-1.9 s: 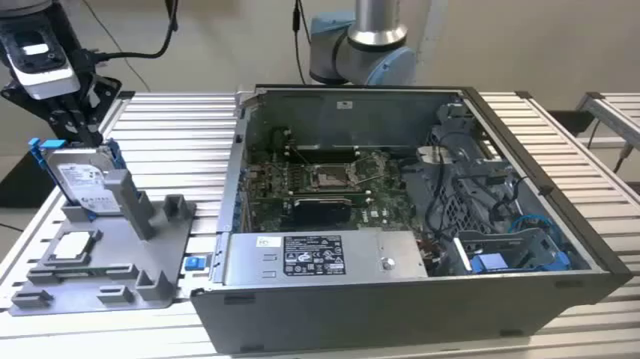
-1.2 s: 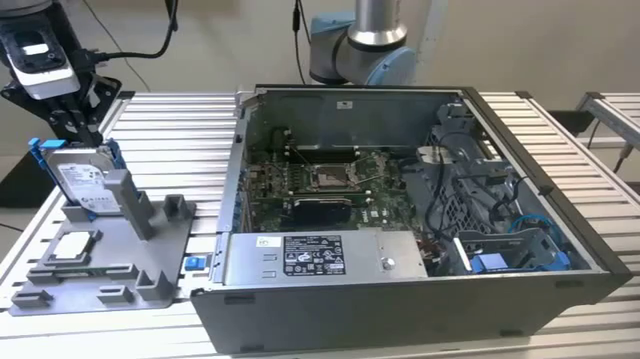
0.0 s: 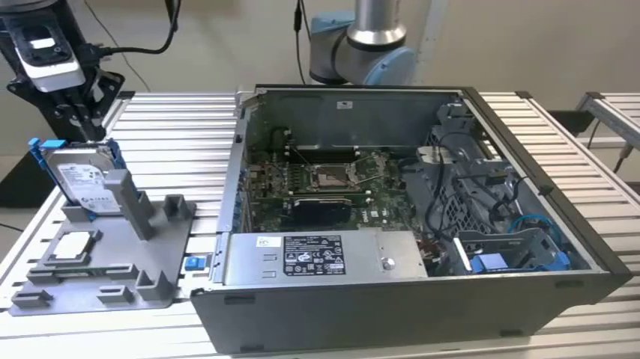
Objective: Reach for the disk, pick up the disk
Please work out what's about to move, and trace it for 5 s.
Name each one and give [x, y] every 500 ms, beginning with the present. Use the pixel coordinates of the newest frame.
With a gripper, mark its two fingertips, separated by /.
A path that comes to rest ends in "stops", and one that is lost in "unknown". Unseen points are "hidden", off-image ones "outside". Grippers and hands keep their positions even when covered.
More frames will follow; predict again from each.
gripper: [104, 136]/[104, 136] [95, 133]/[95, 133] [79, 133]/[79, 133] [63, 133]/[63, 133] [56, 133]/[56, 133] stops

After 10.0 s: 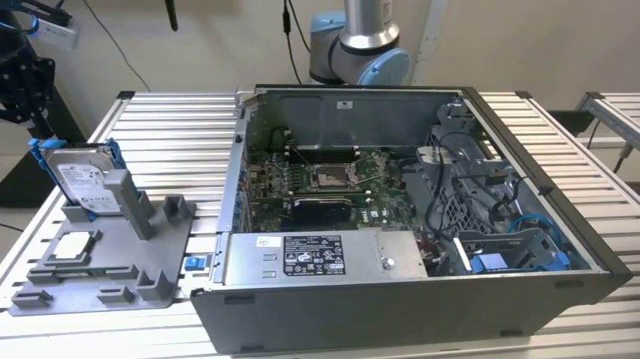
gripper: [50, 136]/[50, 136] [51, 137]/[51, 137] [51, 137]/[51, 137] [51, 137]/[51, 137] [52, 138]/[52, 138] [58, 140]/[58, 140] [62, 143]/[62, 143] [65, 148]/[65, 148] [77, 130]/[46, 166] [79, 136]/[49, 172] [81, 140]/[53, 177]

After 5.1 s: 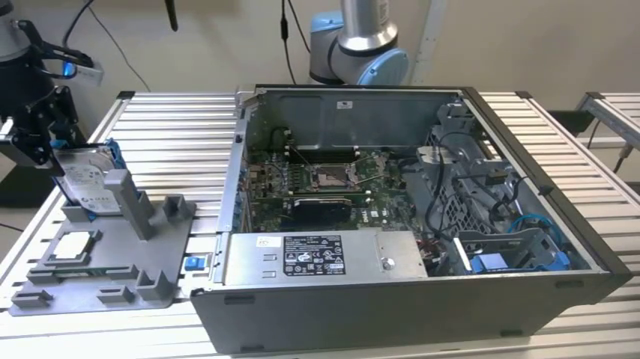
gripper: [81, 141]/[54, 178] [84, 145]/[57, 181] [86, 149]/[61, 185] [87, 150]/[62, 187] [89, 153]/[65, 190] [91, 154]/[67, 191] [92, 155]/[68, 192] [92, 156]/[69, 193] [89, 166]/[76, 187] [85, 179]/[85, 179] [85, 179]/[85, 179]

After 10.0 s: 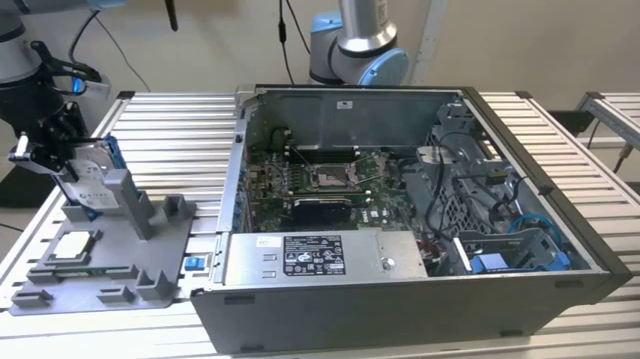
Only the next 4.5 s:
hard disk in blue caddy: [86, 176] [84, 172] [81, 168] [79, 163] [77, 159] [75, 156] [72, 151] [70, 146] [67, 144] [64, 138]
gripper: [82, 174]/[82, 174] [79, 170]/[79, 170] [76, 165]/[76, 165] [73, 160]/[73, 160] [69, 154]/[69, 154] [65, 148]/[65, 148] [62, 142]/[62, 142] [58, 138]/[58, 138] [54, 137]/[54, 137] [51, 131]/[51, 131]

